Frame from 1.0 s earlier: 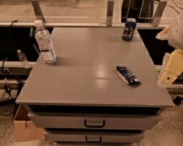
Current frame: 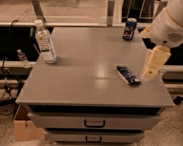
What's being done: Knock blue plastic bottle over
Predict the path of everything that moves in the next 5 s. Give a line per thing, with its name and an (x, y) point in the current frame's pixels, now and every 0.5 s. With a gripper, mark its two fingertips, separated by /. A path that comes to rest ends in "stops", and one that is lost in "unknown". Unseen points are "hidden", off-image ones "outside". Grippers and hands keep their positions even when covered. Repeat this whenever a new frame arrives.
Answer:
clear plastic tea bottle with white and blue label: (46, 43) (46, 43) (46, 43) (46, 43) (46, 43) (46, 43) (46, 43) (45, 43) (42, 44) (47, 41) (57, 35)
robot gripper with yellow fingers: (145, 79)/(140, 35) (115, 71)/(110, 34) (102, 69)/(98, 34) (94, 68)/(93, 34) (78, 65)/(80, 33) (64, 62)/(68, 32) (51, 60)/(55, 32) (40, 58)/(44, 33) (34, 55)/(38, 38) (40, 50)/(42, 41) (53, 45)/(54, 35)

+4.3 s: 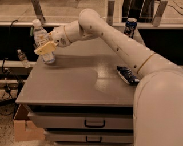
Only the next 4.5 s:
clear plastic tea bottle with white and blue label: (44, 43) (54, 37) (64, 31) (71, 30) (73, 41) (75, 49) (75, 54) (75, 57) stops
robot gripper with yellow fingers: (36, 52)/(38, 42) (49, 46)/(50, 37) (62, 41)/(62, 32) (71, 41)/(71, 31) (75, 50)/(74, 41) (77, 58)/(76, 48) (77, 63)/(73, 48) (78, 67)/(69, 45) (83, 66)/(75, 40) (97, 60)/(92, 32)

